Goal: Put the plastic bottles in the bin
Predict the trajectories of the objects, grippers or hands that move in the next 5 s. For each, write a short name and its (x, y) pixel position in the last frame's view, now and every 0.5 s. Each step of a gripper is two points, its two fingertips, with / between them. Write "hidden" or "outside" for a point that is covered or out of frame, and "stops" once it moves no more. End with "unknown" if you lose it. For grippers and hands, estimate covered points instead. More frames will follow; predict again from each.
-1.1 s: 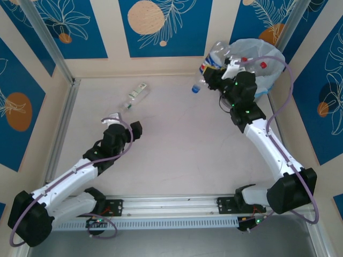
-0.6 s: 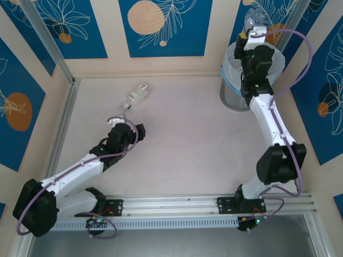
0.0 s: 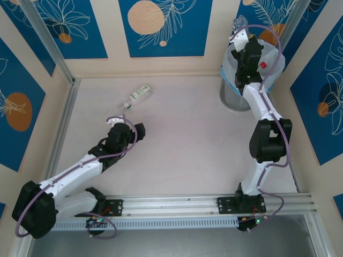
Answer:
clear bottle with blue label: (244, 42) (247, 47) hidden hidden hidden (263, 66) stops
clear bottle with white-green label: (138, 96) (138, 96) (138, 96) (138, 96) (138, 96) (138, 96) (135, 94) (131, 93) (126, 91) (135, 94) (146, 99)
robot's left gripper: (122, 131)/(140, 126) (122, 132)/(140, 128) (125, 128)/(143, 125) (112, 110)/(130, 106) (112, 108)/(129, 110) (119, 105)/(131, 110) (122, 106)/(130, 110) (122, 107)/(127, 110) (119, 111)/(125, 112) (139, 121)/(145, 123) (142, 123)/(148, 126)
robot's right gripper: (245, 39)/(250, 36) (248, 46)/(254, 44) (247, 55)/(268, 49) (235, 51)/(259, 51) (211, 70)/(230, 73) (211, 74)/(229, 78) (211, 77)/(228, 81) (202, 79)/(217, 83) (185, 89)/(199, 93) (173, 96)/(184, 102) (155, 99)/(163, 102)

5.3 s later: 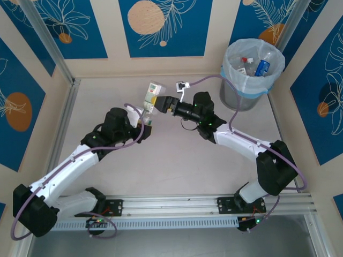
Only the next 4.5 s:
clear bottle with white-green label: (152, 102) (158, 101) (164, 101) (211, 67) (248, 42) (248, 51) (248, 59) stops
robot's left gripper: (145, 125)/(151, 127) (149, 126)/(154, 129) (144, 121)/(159, 132) (134, 121)/(152, 128) (132, 122)/(150, 126) (128, 122)/(147, 125) (110, 121)/(130, 120) (82, 126)/(102, 121) (88, 131)/(107, 128) (103, 126)/(120, 126)
robot's right gripper: (152, 100)/(161, 101) (152, 96)/(159, 97) (160, 94)/(166, 94) (215, 45)/(227, 44) (240, 33)/(253, 32) (241, 44)/(259, 45) (240, 47)/(261, 50) (232, 64)/(254, 68) (225, 119)/(242, 122) (214, 124)/(230, 122)

